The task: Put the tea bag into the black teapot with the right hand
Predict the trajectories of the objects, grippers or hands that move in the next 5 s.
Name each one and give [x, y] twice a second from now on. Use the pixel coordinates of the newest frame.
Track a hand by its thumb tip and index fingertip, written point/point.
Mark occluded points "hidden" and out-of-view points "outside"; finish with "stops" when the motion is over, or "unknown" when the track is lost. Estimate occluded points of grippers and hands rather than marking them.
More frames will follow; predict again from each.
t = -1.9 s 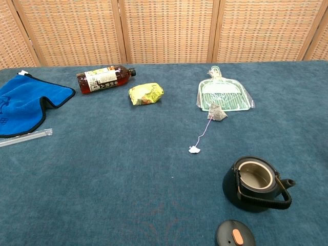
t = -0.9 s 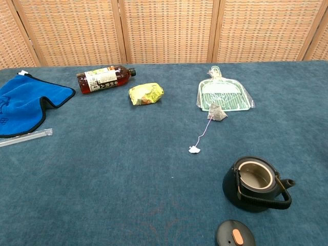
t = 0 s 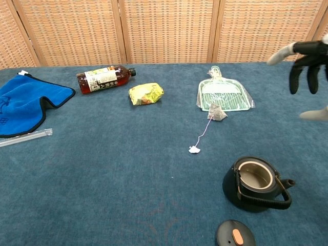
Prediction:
right robot hand: [301, 116]/[268, 64] [252, 125]/[225, 92] [219, 126]/[207, 109] [200, 131]/[193, 121] [191, 144]/[184, 135] [188, 148]/[180, 139] [188, 149]/[184, 140] [191, 153]/[188, 144] [194, 155]/[192, 147] [196, 155]/[195, 147] [194, 152]/[196, 148]

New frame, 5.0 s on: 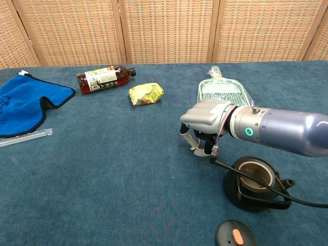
tea bag with string and tag: [216, 113] [216, 113] [216, 113] [216, 113] [210, 120] [203, 145] [213, 163] [222, 154] [238, 152] [248, 156] [259, 169]
right robot hand: [194, 152]/[196, 148] [193, 149]/[196, 147] [191, 147]/[195, 145] [193, 121]/[197, 120] [199, 99]/[202, 98] [216, 95]/[219, 93] [227, 93]/[229, 91] [248, 79]/[250, 77] [267, 72]/[268, 70] [280, 79]/[281, 77] [289, 90]/[289, 88]

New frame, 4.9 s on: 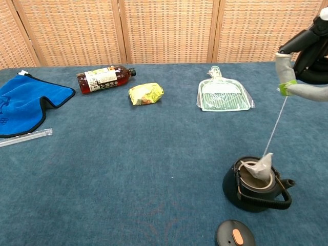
tea bag with string and tag: [260, 168] [255, 170] [256, 177] [255, 177] stops
right robot hand: [288, 88]/[289, 86] [291, 98]/[292, 95] [281, 121]/[282, 118] [265, 148]/[267, 145] [250, 151]/[233, 145] [239, 145]/[220, 143] [255, 146]/[231, 161] [266, 154]/[244, 172] [278, 159]/[255, 177] [279, 164]/[257, 181] [278, 145]/[253, 161]

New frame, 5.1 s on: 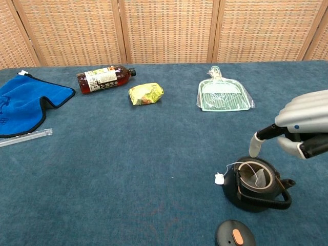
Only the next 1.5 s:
right robot hand: [278, 139]/[253, 156] [294, 77]/[265, 88] [327, 50]/[311, 46] outside

